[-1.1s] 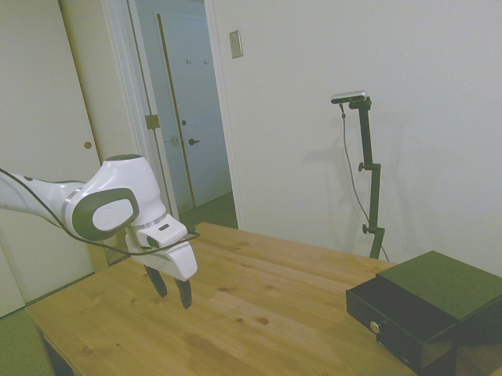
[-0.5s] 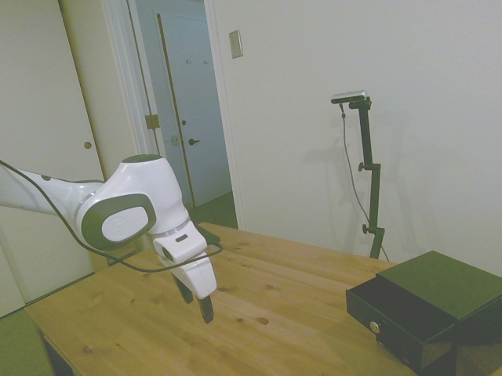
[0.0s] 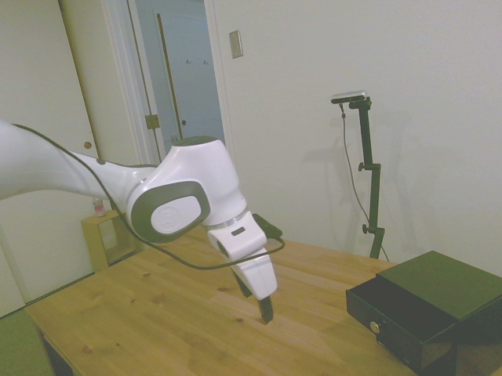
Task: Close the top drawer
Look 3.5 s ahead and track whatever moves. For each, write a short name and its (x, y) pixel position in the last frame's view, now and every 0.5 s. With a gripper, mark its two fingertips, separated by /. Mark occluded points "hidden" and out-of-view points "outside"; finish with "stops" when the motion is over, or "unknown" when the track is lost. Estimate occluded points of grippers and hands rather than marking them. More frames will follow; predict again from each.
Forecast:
black drawer with brass knob: (402, 321) (402, 321) (402, 321) (402, 321) (404, 321) (409, 317) (418, 311) (429, 305)
gripper: (268, 316)/(250, 293) (316, 327)/(296, 300) (342, 328)/(319, 300) (349, 327)/(329, 304) (356, 317)/(350, 311) (369, 310)/(369, 310) (382, 302)/(382, 302) (400, 297)/(400, 297)

